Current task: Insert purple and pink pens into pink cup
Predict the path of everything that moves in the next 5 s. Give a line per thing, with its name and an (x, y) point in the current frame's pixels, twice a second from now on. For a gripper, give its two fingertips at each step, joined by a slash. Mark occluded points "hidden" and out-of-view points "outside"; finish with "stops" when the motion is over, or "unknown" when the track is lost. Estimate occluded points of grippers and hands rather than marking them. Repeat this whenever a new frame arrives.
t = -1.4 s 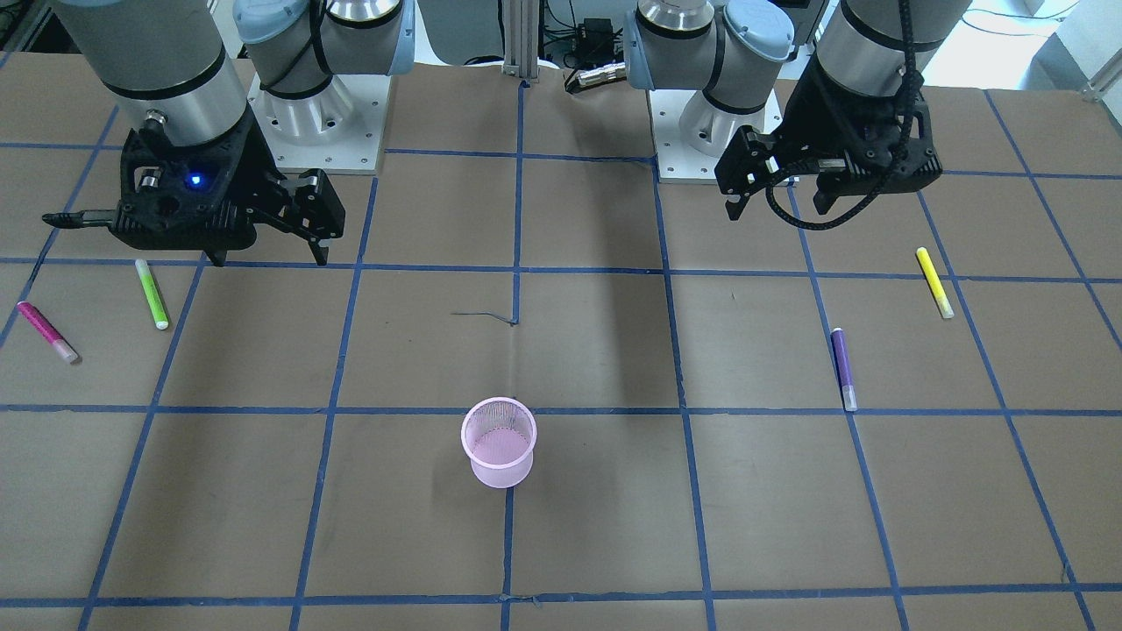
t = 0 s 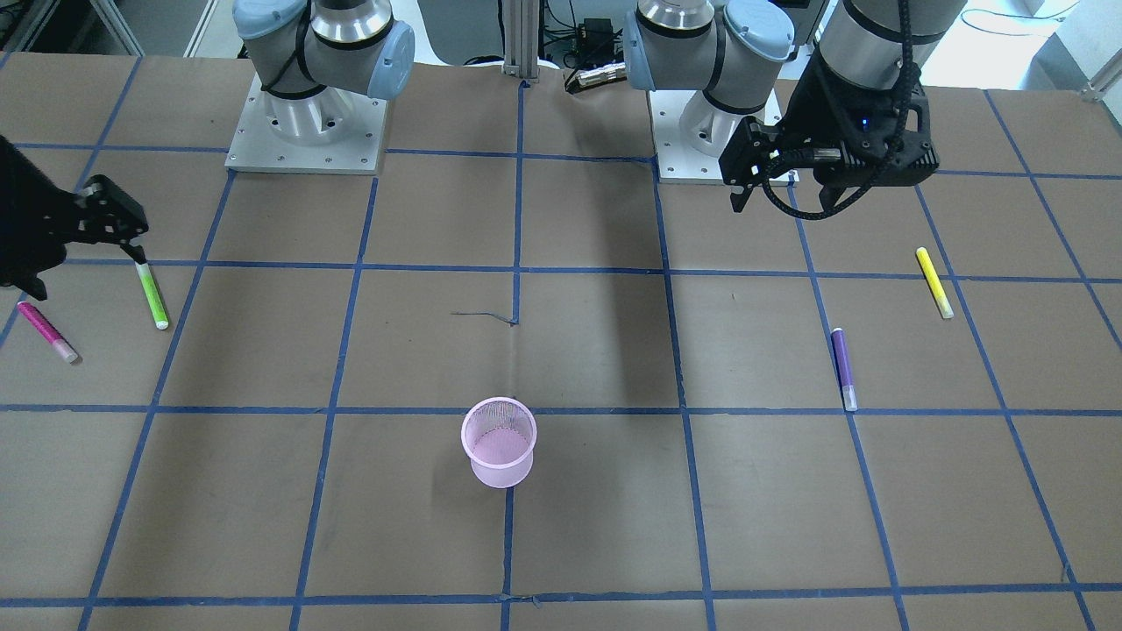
pink pen: (47, 331) (47, 331) (47, 331) (45, 331) (41, 331) (36, 331) (29, 331) (120, 346) (280, 372) (441, 404) (466, 408)
robot's left gripper: (818, 206)/(737, 207) (820, 199)/(739, 199) (822, 193)/(739, 193) (819, 202)/(738, 203) (823, 206)/(742, 207) (823, 209)/(742, 210) (854, 232)/(775, 226) (909, 283)/(835, 271) (913, 307)/(854, 290) (902, 333)/(847, 318) (879, 347)/(831, 333)
robot's right gripper: (138, 258)/(45, 289) (26, 265)/outside (13, 294)/outside (44, 301)/outside (45, 306)/(7, 335) (34, 317)/(23, 325) (6, 305)/outside (88, 316)/(72, 325) (284, 340)/(268, 347) (428, 364)/(415, 371) (450, 365)/(438, 372)

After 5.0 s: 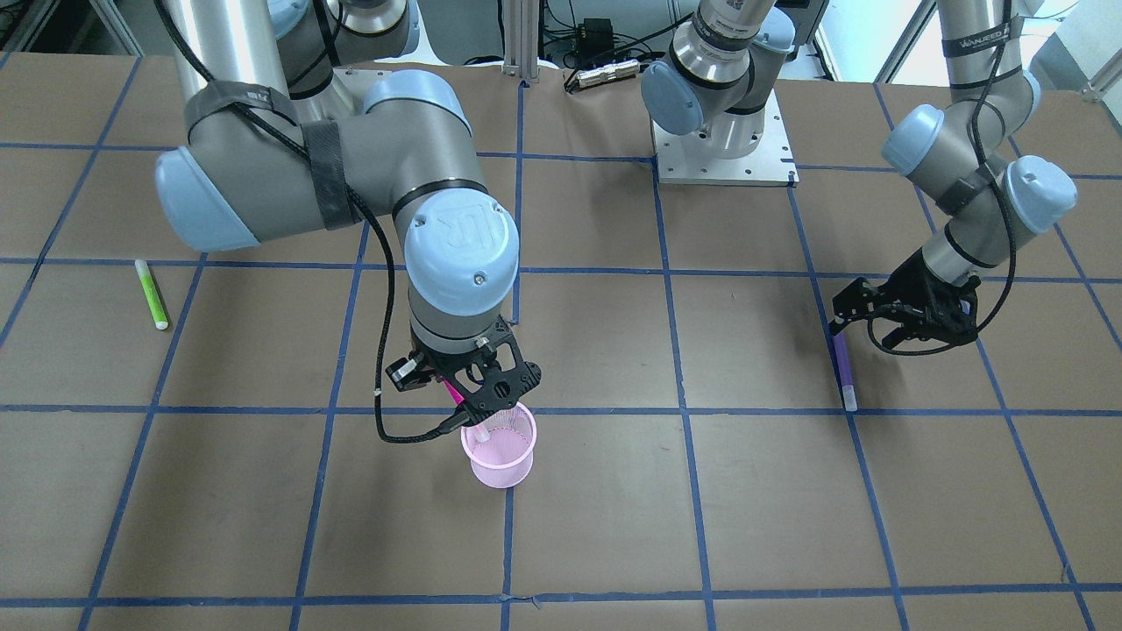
pink pen: (466, 408) (478, 419) (490, 429) stops
purple pen: (843, 368) (843, 368) (843, 368) (838, 371) (829, 378) (819, 384) (786, 390) (725, 395) (674, 396) (634, 393) (601, 385)
robot's left gripper: (879, 347)/(831, 333) (860, 352)/(824, 342) (848, 354)/(819, 346) (843, 355)/(822, 349) (849, 358)/(840, 356) (855, 356)/(844, 355) (786, 357)/(772, 355) (738, 373)/(726, 367) (697, 378)/(686, 371) (654, 383)/(647, 374) (625, 378)/(621, 369)
robot's right gripper: (450, 365)/(438, 372) (465, 380)/(452, 388) (458, 366)/(389, 401) (307, 284)/(208, 309) (299, 249)/(204, 257) (294, 246)/(199, 245) (290, 246)/(193, 245) (274, 252)/(174, 249) stops

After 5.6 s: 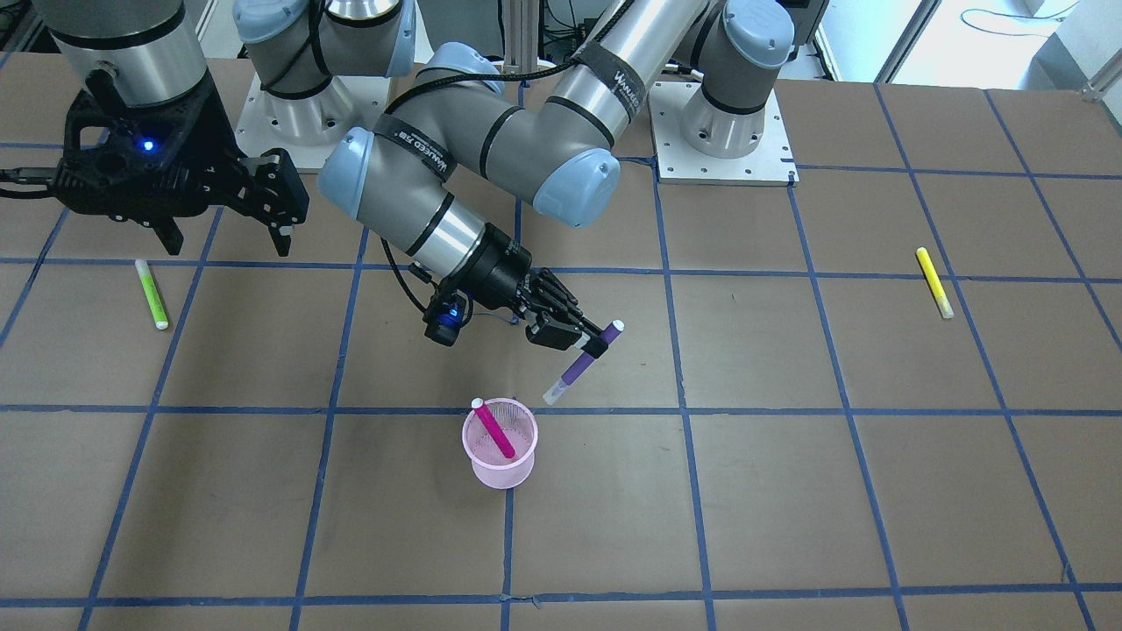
purple pen: (584, 361) (571, 370) (559, 379) (547, 387) (538, 391) (534, 392) (534, 392) (532, 392) (521, 411) (510, 430) (508, 438)
robot's left gripper: (605, 352)/(604, 345) (588, 339)/(589, 333) (577, 358)/(580, 352) (562, 378)/(565, 371) (556, 384)/(559, 377) (548, 384)/(551, 378) (548, 384)/(551, 377) (549, 381)/(552, 375) (549, 382)/(551, 376) (543, 389)/(552, 371) (541, 390)/(551, 369)

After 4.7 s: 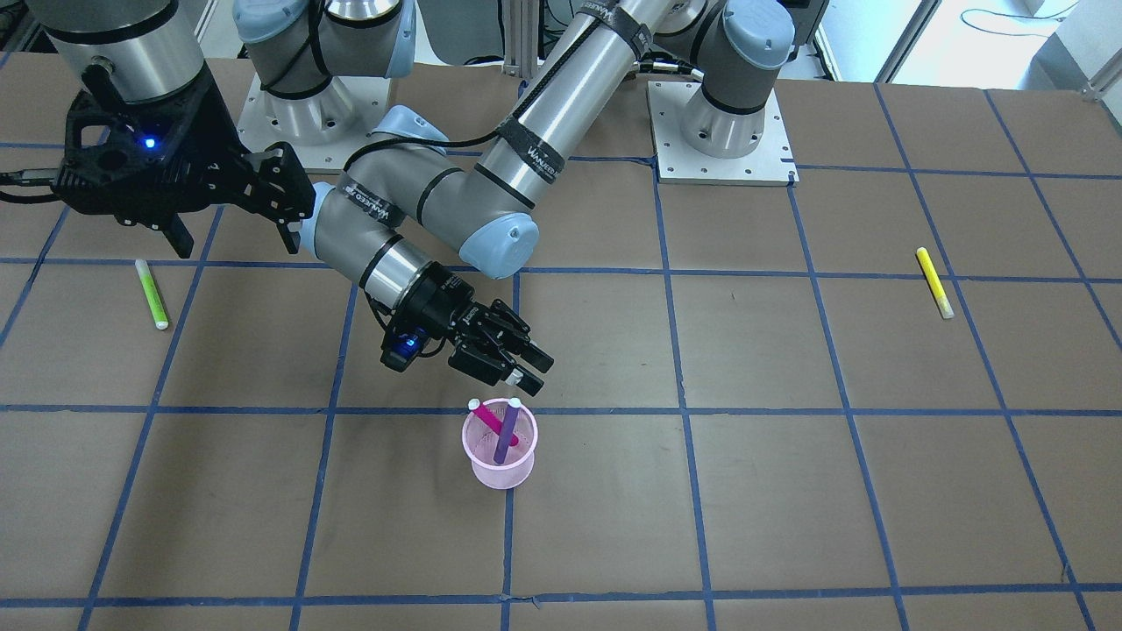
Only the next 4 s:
robot's left gripper: (542, 390)/(551, 370) (546, 386)/(554, 364) (626, 364)/(624, 339) (754, 332)/(731, 306) (874, 310)/(813, 290) (883, 291)/(802, 273) (856, 249)/(763, 240) (842, 245)/(747, 244) (835, 235)/(744, 234)

